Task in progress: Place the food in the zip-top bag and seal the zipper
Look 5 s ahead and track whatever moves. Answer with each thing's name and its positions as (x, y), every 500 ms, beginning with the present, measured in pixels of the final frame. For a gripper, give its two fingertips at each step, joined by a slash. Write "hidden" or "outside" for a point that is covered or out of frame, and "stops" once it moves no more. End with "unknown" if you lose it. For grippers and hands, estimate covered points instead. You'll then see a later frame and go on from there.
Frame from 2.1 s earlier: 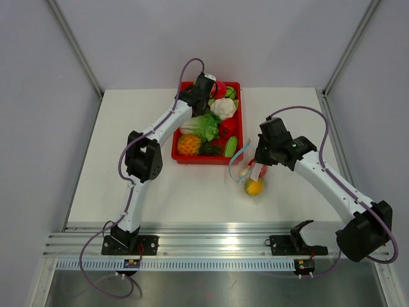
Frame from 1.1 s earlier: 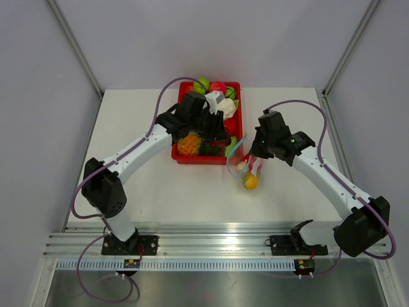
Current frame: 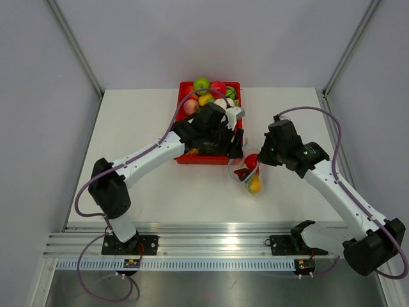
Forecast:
pink peach: (191, 107) hidden (191, 107) hidden (190, 109) (189, 110) (190, 105) (198, 108) (232, 145) (245, 165) (248, 168)
yellow-orange mango: (254, 184) (259, 187) (260, 187) (260, 188) (259, 189) (259, 190) (260, 190) (260, 190) (257, 189) stops
red apple: (252, 162) (256, 164) (258, 165) (257, 167) (259, 169) (261, 169) (260, 169) (258, 168) (255, 166) stops
robot's left gripper: (232, 150)/(242, 155) (197, 119)/(210, 122) (189, 111)/(205, 114) (184, 107)/(200, 112) (183, 103)/(199, 107) (186, 105)/(196, 108) (183, 95)/(194, 98) (189, 103)/(201, 105) (224, 137)/(234, 142) (239, 163)/(248, 167) (243, 162)/(259, 170)

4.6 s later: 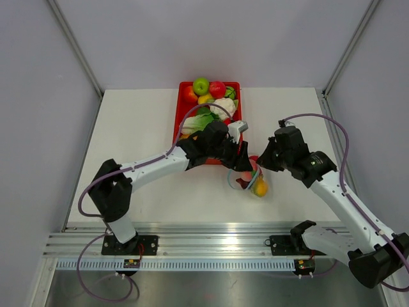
clear zip-top bag with blue zipper: (249, 175) (246, 175) (245, 175) (245, 176) (251, 179) (251, 179) (249, 178) (247, 176) (244, 176) (242, 177) (239, 180)
dark red fruit: (243, 182) (241, 181) (240, 182) (240, 184) (242, 185) (240, 183) (243, 186) (243, 185) (241, 184) (238, 184) (234, 189)
pink peach: (249, 170) (248, 167) (246, 168) (246, 170) (252, 175) (254, 177) (248, 174) (246, 172) (246, 171) (242, 171) (241, 176)
yellow-orange mango: (259, 187) (255, 189) (254, 190) (253, 194) (258, 196) (253, 194) (254, 194) (250, 193) (245, 192) (243, 194) (243, 198)
red apple: (254, 164) (253, 164) (251, 165) hidden (272, 176) (268, 176) (254, 171) hidden hidden (243, 164) (240, 168)
robot's left gripper: (243, 164)/(251, 168) (241, 160)/(256, 170) (226, 157)/(240, 165) (234, 169)/(234, 169) (247, 164)/(247, 164) (249, 162)/(249, 162) (243, 165)/(243, 165) (237, 163)/(237, 163) (237, 160)/(237, 160) (227, 169)/(245, 166) (206, 144)/(220, 149)
robot's right gripper: (258, 161)/(258, 161) (258, 161)/(258, 161) (256, 162)/(256, 162) (252, 165)/(252, 165) (246, 166)/(246, 166) (246, 168)/(246, 168) (243, 167)/(251, 168) (240, 167)/(256, 168) (247, 169)/(255, 169) (252, 168)/(252, 168) (249, 171)/(249, 171)

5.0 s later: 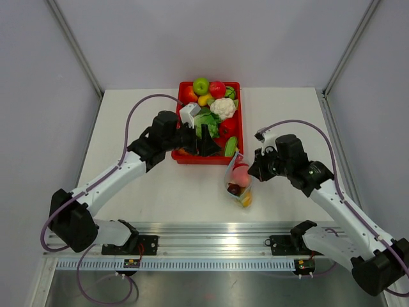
clear zip-top bag with blue zipper: (239, 180) (237, 195) (236, 195) (235, 194) (235, 193) (233, 191) (233, 192) (235, 193) (235, 194) (232, 193) (228, 190)
dark red fruit: (234, 189) (242, 206) (242, 204) (240, 204) (240, 205) (238, 203) (238, 203) (238, 205) (238, 207) (236, 206) (230, 201)
pink peach: (241, 177) (239, 190) (236, 189) (236, 188) (235, 189) (233, 187) (233, 187) (234, 189) (234, 190) (232, 189) (227, 185)
yellow-orange mango: (243, 198) (248, 199) (247, 196) (248, 195) (247, 196) (242, 195) (240, 196) (241, 199) (240, 201) (238, 201) (235, 196)
red apple: (240, 168) (224, 184) (221, 183) (222, 182) (222, 182) (214, 184) (212, 189) (213, 190) (213, 191) (211, 190) (207, 183)
small beige egg: hidden (233, 200) (231, 199) (229, 198) (228, 199) (225, 198) (224, 200) (225, 202) (225, 204) (223, 203) (218, 197)
robot's left gripper: (206, 144)/(220, 149) (208, 157)/(215, 172) (210, 170)/(210, 191) (214, 182)/(214, 200) (218, 185)/(218, 186) (217, 184)/(217, 184) (219, 182)/(219, 182) (220, 183)/(220, 183) (220, 183)/(220, 183) (220, 183)/(220, 183) (214, 174)/(214, 174)
robot's right gripper: (249, 171)/(249, 171) (244, 180)/(244, 180) (240, 180)/(240, 180) (238, 178)/(238, 178) (237, 177)/(237, 177) (240, 174)/(241, 173) (229, 176)/(231, 172) (220, 182)/(223, 176) (219, 181)/(220, 180) (220, 180)/(220, 179) (225, 181)/(225, 180)

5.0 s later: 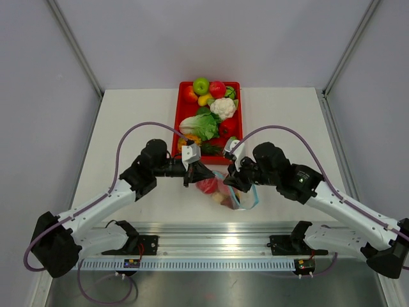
dark red fruit: (230, 201) (229, 201) (231, 198) (235, 204) (235, 205) (235, 205) (235, 204) (236, 200) (237, 197) (236, 196) (233, 199)
yellow-orange mango: (235, 196) (233, 197) (236, 201) (242, 207) (242, 207) (242, 207) (241, 205) (238, 198) (237, 196) (234, 196) (230, 198)
red apple: (207, 184) (206, 182) (211, 180) (217, 191) (215, 193) (214, 194) (213, 194) (211, 192) (210, 192) stops
small beige egg: (218, 197) (216, 196) (218, 194) (224, 202) (223, 204) (223, 204) (222, 204) (222, 201) (224, 200) (222, 199) (219, 201)
robot's left gripper: (215, 174)/(215, 175) (205, 167)/(205, 167) (189, 148)/(189, 148) (190, 140)/(196, 150) (207, 159)/(209, 180) (218, 177)/(217, 189) (218, 180)/(218, 187) (218, 182)/(218, 182) stops
robot's right gripper: (224, 181)/(225, 180) (229, 183)/(229, 182) (232, 184)/(233, 183) (235, 189)/(235, 188) (233, 190)/(234, 189) (232, 190)/(232, 189) (232, 190)/(233, 189) (231, 191)/(234, 185) (231, 183)/(235, 176) (229, 185)/(232, 179) (230, 187)/(232, 183)

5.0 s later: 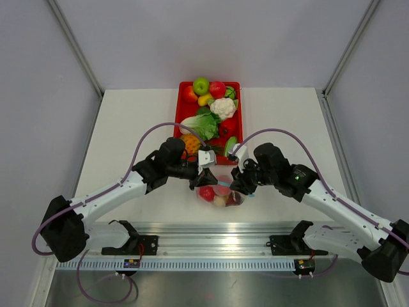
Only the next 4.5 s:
clear zip-top bag with blue zipper: (222, 192) (222, 193) (222, 193) (222, 193) (221, 189) (216, 181) (211, 175) (221, 172) (272, 160) (268, 175)
dark red fruit: (233, 199) (233, 199) (234, 199) (233, 199) (230, 196) (224, 189) (222, 182) (237, 177) (286, 165) (264, 188)
pink peach: (222, 185) (222, 187) (222, 187) (222, 187) (221, 183) (215, 175) (211, 169) (223, 167) (273, 154) (264, 174)
yellow-orange mango: (230, 198) (229, 198) (230, 198) (229, 198) (230, 195) (228, 189) (223, 182) (232, 178) (285, 170) (279, 188)
red apple: (207, 193) (206, 194) (207, 194) (207, 193) (205, 187) (201, 178) (197, 174) (208, 175) (258, 163) (275, 167)
small beige egg: (219, 201) (219, 203) (220, 202) (219, 201) (217, 196) (211, 189) (207, 184) (221, 182) (272, 170) hidden
robot's left gripper: (218, 183)/(218, 183) (218, 183)/(218, 183) (218, 183)/(218, 183) (218, 183)/(218, 183) (216, 178)/(216, 178) (207, 165)/(207, 165) (199, 161)/(199, 161) (213, 162)/(213, 163) (260, 144)/(260, 144) (261, 112)/(271, 130)
robot's right gripper: (230, 187)/(233, 183) (230, 187)/(233, 181) (230, 185)/(233, 181) (231, 185)/(232, 183) (231, 184)/(232, 183) (232, 181)/(232, 180) (231, 180)/(232, 179) (246, 172)/(247, 171) (297, 155)/(298, 155) (277, 160)/(297, 157)

